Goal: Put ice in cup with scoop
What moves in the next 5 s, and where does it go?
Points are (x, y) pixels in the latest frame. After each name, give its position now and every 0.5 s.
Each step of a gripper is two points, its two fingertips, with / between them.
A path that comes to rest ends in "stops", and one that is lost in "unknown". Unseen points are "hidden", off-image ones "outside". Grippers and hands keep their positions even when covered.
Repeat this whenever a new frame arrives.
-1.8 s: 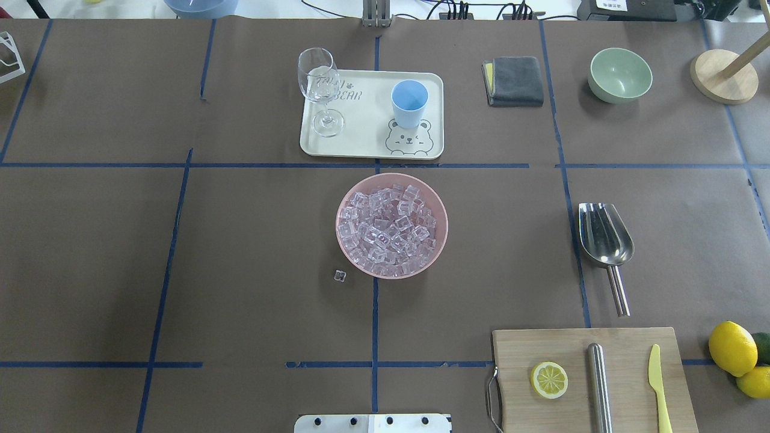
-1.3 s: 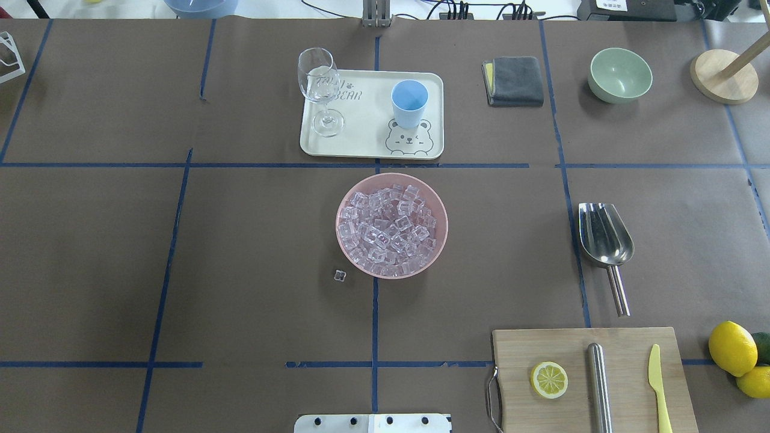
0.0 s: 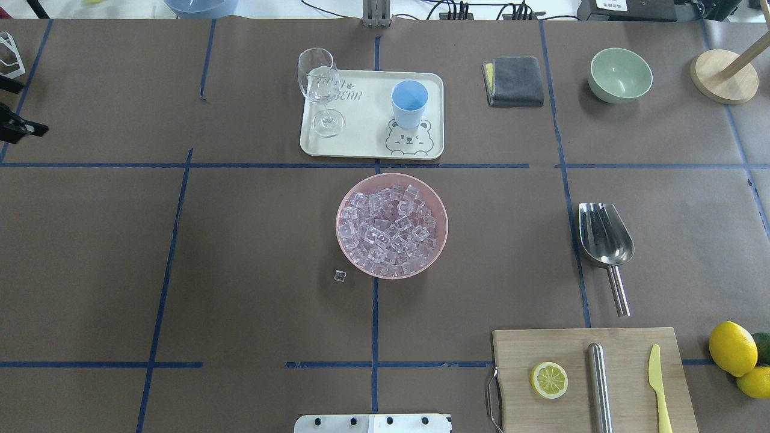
metal scoop: (606, 248) (606, 248) (606, 248) (606, 248) (606, 248) (606, 248) (606, 248) (606, 248) (592, 240) (571, 230) (550, 220)
robot's left gripper: (58, 104)/(74, 145) (193, 159)/(199, 201) (308, 223)/(312, 267) (337, 240)/(338, 284) (337, 237)/(339, 281) stops
robot's right gripper: outside outside outside (725, 199)/outside (647, 230)/(693, 230) (604, 267)/(651, 269) (592, 290)/(635, 290) (600, 300)/(625, 299) (607, 301)/(618, 301) (598, 293)/(608, 290) (580, 278)/(590, 272)

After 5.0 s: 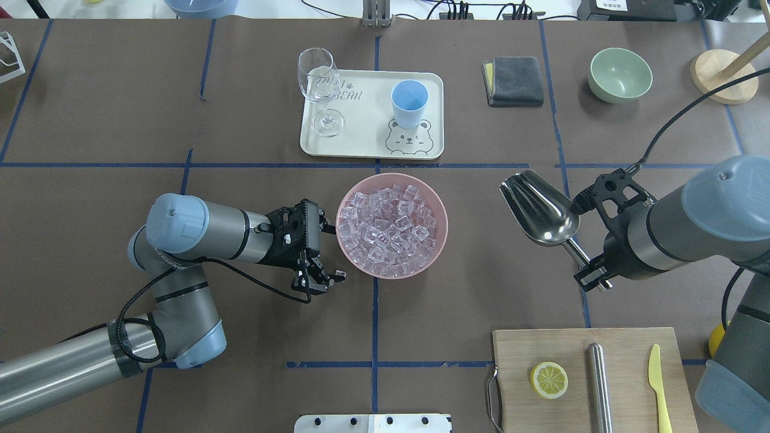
metal scoop: (549, 219) (523, 218) (485, 226) (446, 238) (435, 236) (425, 237) (414, 238) (405, 242) (405, 242) (415, 224) (437, 170)
robot's right gripper: (579, 278)/(589, 271) (553, 276)/(562, 267) (544, 279)/(552, 268) (523, 275)/(530, 263) (502, 271)/(508, 258) (486, 273)/(491, 261) (469, 273)/(474, 261) (466, 272)/(471, 261) (469, 271)/(474, 260) (473, 267)/(479, 257) (479, 237)/(488, 228)

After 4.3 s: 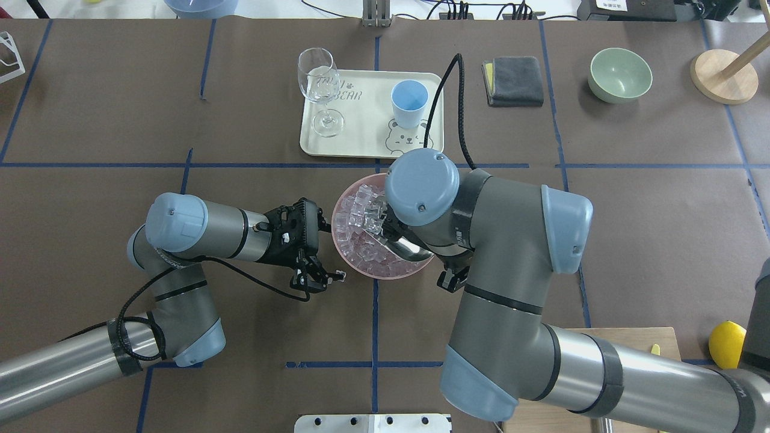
metal scoop: (408, 242) (430, 187) (445, 150) hidden hidden hidden hidden hidden (467, 75) (498, 85) (618, 158)
robot's right gripper: (472, 271)/(477, 260) (477, 249)/(484, 240) (482, 195)/(492, 188) (468, 146)/(478, 140) (496, 121)/(505, 113) (515, 115)/(523, 105) (529, 111)/(536, 101) (533, 108)/(540, 98) (533, 107)/(541, 99) (587, 139)/(596, 132) (656, 221)/(669, 216)

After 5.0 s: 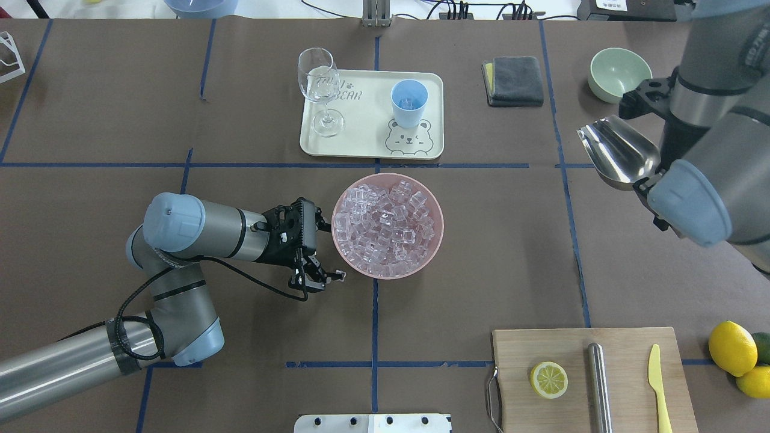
metal scoop: (628, 164) (639, 206) (623, 239) (605, 251) (601, 251) (603, 251) stops
robot's left gripper: (337, 232)/(339, 276) (337, 231)/(339, 275) (337, 232)/(339, 276) (337, 231)/(339, 275) (332, 225)/(335, 268) (273, 176)/(280, 217) (163, 103)/(175, 142) outside/(29, 82) outside outside outside
robot's right gripper: (658, 225)/(670, 221) (659, 271)/(670, 268) (636, 304)/(648, 303) (614, 307)/(627, 306) (592, 287)/(638, 282) (623, 223)/(672, 219) (701, 180)/(747, 170) outside outside outside outside

